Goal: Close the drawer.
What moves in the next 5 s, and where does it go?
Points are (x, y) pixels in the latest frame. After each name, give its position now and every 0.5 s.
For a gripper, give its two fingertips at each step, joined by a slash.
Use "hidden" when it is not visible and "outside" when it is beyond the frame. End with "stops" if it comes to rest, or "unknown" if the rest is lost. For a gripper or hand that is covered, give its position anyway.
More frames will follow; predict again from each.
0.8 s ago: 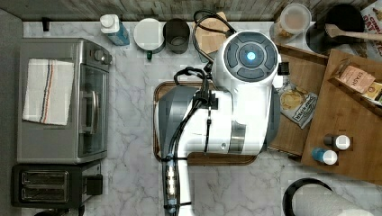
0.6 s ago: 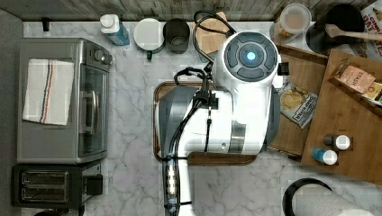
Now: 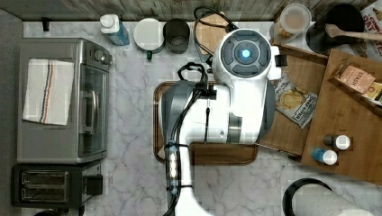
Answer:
wooden drawer with black handle: (289, 100) (289, 100) (289, 100) (289, 100) (289, 100) (289, 100) (289, 100) (295, 102) (302, 104) (315, 107) (328, 110)
gray bag of chips: (291, 100) (291, 100) (291, 100) (291, 100) (291, 100) (291, 100) (291, 100) (295, 101) (302, 103) hidden hidden
gripper: (231, 78)/(226, 75) (231, 74)/(226, 72) (229, 78)/(225, 76) (229, 79)/(225, 78) (231, 71)/(226, 69) (230, 72)/(225, 71) (234, 79)/(229, 78) (239, 94)/(235, 93) (248, 94)/(244, 94) (263, 91)/(259, 90) (281, 91)/(277, 90)

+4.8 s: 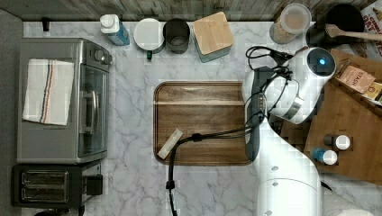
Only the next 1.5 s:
wooden drawer with black handle: (325, 110) (331, 111) (336, 112) (342, 114)
gripper: (272, 89)/(268, 88) (291, 94)/(287, 93) (296, 96)/(291, 94) (298, 94)/(293, 92)

